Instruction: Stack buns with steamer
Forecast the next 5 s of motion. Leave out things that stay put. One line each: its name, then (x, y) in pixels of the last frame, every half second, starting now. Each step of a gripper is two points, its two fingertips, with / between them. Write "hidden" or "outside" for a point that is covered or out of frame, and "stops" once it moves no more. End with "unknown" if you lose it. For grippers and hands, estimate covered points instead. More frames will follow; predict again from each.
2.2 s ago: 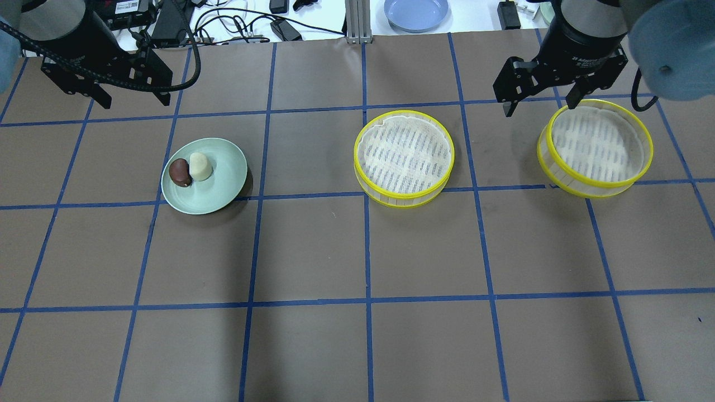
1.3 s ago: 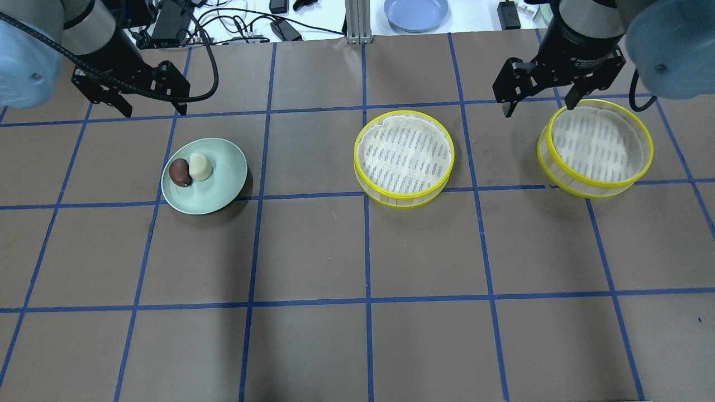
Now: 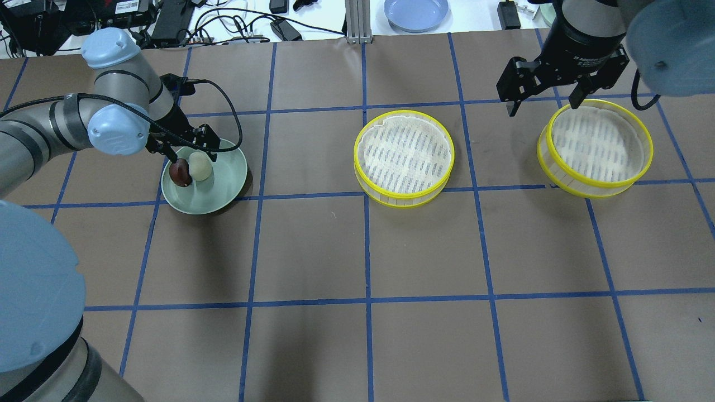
white bun: (200, 166) (202, 166) (200, 160) (213, 139) (246, 105) (325, 105) (375, 123) (386, 143) (383, 147) (380, 152) (378, 155)
robot's left gripper: (178, 161)/(215, 159) (188, 167)/(221, 164) (201, 164)/(210, 164) (197, 142)/(201, 142) (239, 112)/(243, 111) (325, 97)/(328, 95) (378, 120)/(381, 118) (376, 146)/(388, 141) (355, 150)/(384, 138) (348, 150)/(384, 136) (328, 137)/(365, 120)
robot's right gripper: (512, 112)/(569, 105) (519, 112)/(576, 107) (529, 109)/(586, 106) (534, 106)/(592, 103) (533, 102)/(589, 99) (540, 102)/(596, 99) (541, 102)/(598, 99) (543, 101)/(599, 99) (558, 97)/(613, 95) (595, 89)/(648, 86) (609, 92)/(656, 88)

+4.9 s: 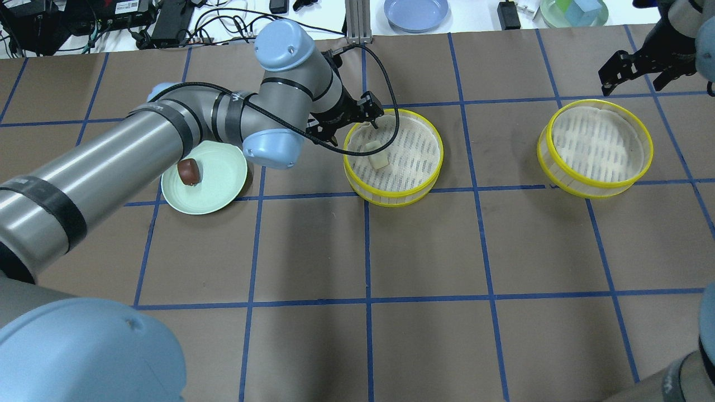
brown bun: (189, 172) (189, 172) (189, 172) (189, 172) (189, 172) (187, 168) (180, 152) (173, 137) (181, 124) (195, 113) (209, 102)
yellow steamer basket: (595, 148) (595, 148) (595, 148) (595, 149) (589, 146) (559, 135) (487, 132) (416, 128) (394, 131) (394, 135) (393, 140)
robot's left gripper: (338, 143)/(374, 126) (258, 116)/(298, 103) (185, 131)/(225, 126) (158, 170)/(195, 164) (166, 176)/(200, 165) (177, 174)/(202, 163) (186, 163)/(192, 161) (172, 135)/(177, 133) (168, 122)/(172, 121) (171, 113)/(175, 112) (204, 98)/(208, 97)
robot's right gripper: (606, 91)/(654, 86) (622, 114)/(663, 108) (628, 136)/(663, 132) (638, 142)/(649, 141) (644, 138)/(647, 137) (606, 124)/(610, 123) (511, 118)/(515, 118) (454, 132)/(458, 132) (445, 149)/(448, 150) stops

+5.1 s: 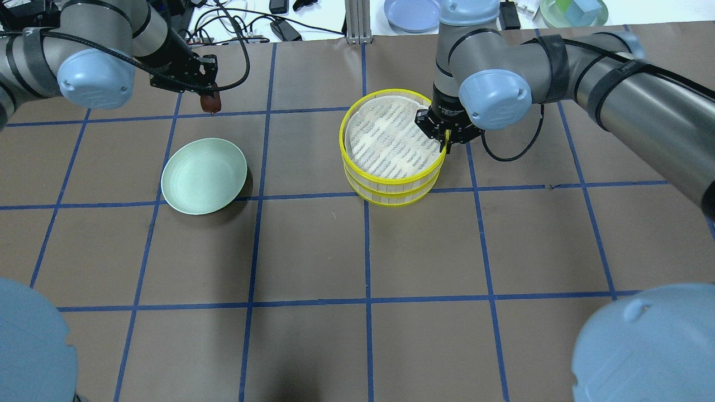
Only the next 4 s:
brown bun: (210, 100) (251, 90) (296, 91) (342, 101) (377, 121) (386, 117) (384, 123) stops
robot's left gripper: (208, 96)/(212, 95) (249, 83)/(252, 81) (286, 75)/(290, 73) (343, 100)/(346, 97) (367, 122)/(377, 114) (353, 129)/(388, 104) (341, 123)/(377, 99) (271, 104)/(312, 88) (193, 101)/(241, 94)
robot's right gripper: (444, 150)/(448, 150) (445, 146)/(449, 147) (438, 132)/(460, 137) (466, 104)/(511, 109) (486, 102)/(544, 98) (494, 93)/(553, 88) (488, 90)/(546, 88) (493, 89)/(550, 86) (499, 86)/(557, 84)

